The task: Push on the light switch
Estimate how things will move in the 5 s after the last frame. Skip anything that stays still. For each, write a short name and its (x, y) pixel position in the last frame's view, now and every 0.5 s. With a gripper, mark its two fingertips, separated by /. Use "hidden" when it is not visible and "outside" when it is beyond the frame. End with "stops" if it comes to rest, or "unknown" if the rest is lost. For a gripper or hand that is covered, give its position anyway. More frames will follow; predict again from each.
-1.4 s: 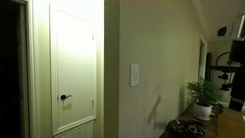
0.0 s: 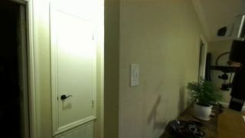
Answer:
gripper: (238, 94)/(234, 108) (226, 96)/(220, 108) (200, 101)/(193, 110) (185, 101)/(178, 109) (185, 101)/(177, 109) (179, 97)/(171, 104) (167, 95)/(160, 101) (158, 89)/(151, 94) (150, 82)/(145, 86) (143, 80)/(141, 81) (139, 82)/(139, 82)

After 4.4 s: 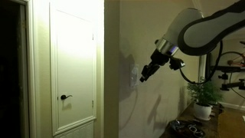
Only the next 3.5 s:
gripper: (144, 80)/(141, 81) (140, 82)/(140, 82) (137, 80)/(137, 80) (136, 80)/(135, 80) (136, 80)/(135, 80) (138, 84)/(137, 84) (150, 92)/(149, 92) (168, 99)/(165, 102)

